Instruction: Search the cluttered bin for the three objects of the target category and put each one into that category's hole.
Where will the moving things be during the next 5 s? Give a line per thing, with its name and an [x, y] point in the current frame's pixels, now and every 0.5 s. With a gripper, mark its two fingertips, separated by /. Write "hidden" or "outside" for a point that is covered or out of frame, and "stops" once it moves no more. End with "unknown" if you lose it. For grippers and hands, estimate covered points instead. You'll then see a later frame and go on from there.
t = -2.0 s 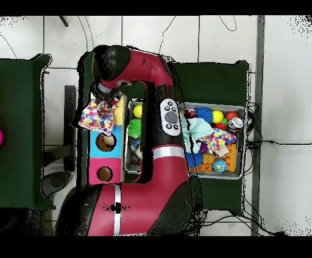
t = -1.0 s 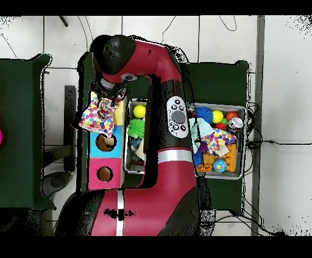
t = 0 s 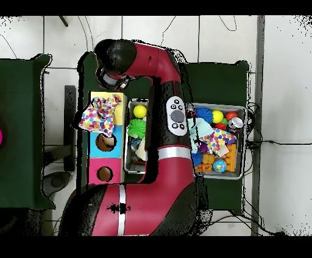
gripper: [107, 81]/[116, 86] [114, 81]/[122, 86] [116, 73]/[125, 78] [115, 61]/[125, 66] [118, 52]/[128, 58] [123, 60]/[133, 65] [130, 69]/[140, 74] [132, 71]/[141, 75] [132, 66]/[142, 71] [137, 65]/[147, 70] [147, 67]/[158, 71]

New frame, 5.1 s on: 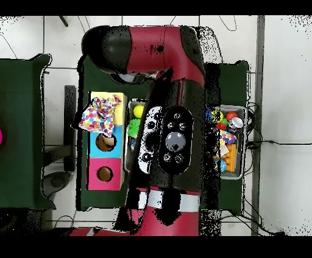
gripper: [148, 67]/[158, 72] [147, 68]/[158, 72] [148, 68]/[159, 73] [148, 68]/[159, 73] [149, 68]/[159, 73] [149, 69]/[160, 73] [149, 69]/[160, 73] [150, 69]/[160, 73] [150, 68]/[161, 72] [150, 60]/[161, 65] [150, 63]/[161, 68]

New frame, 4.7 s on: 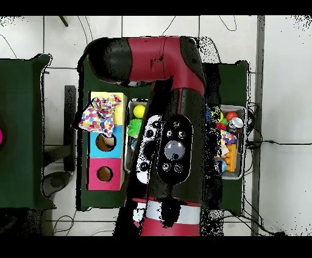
gripper: [150, 61]/[161, 66] [147, 62]/[158, 67] [143, 58]/[154, 64] [138, 54]/[149, 61] [129, 56]/[140, 62] [125, 55]/[137, 61] [122, 54]/[134, 60] [127, 56]/[138, 62] [131, 58]/[142, 63] stops

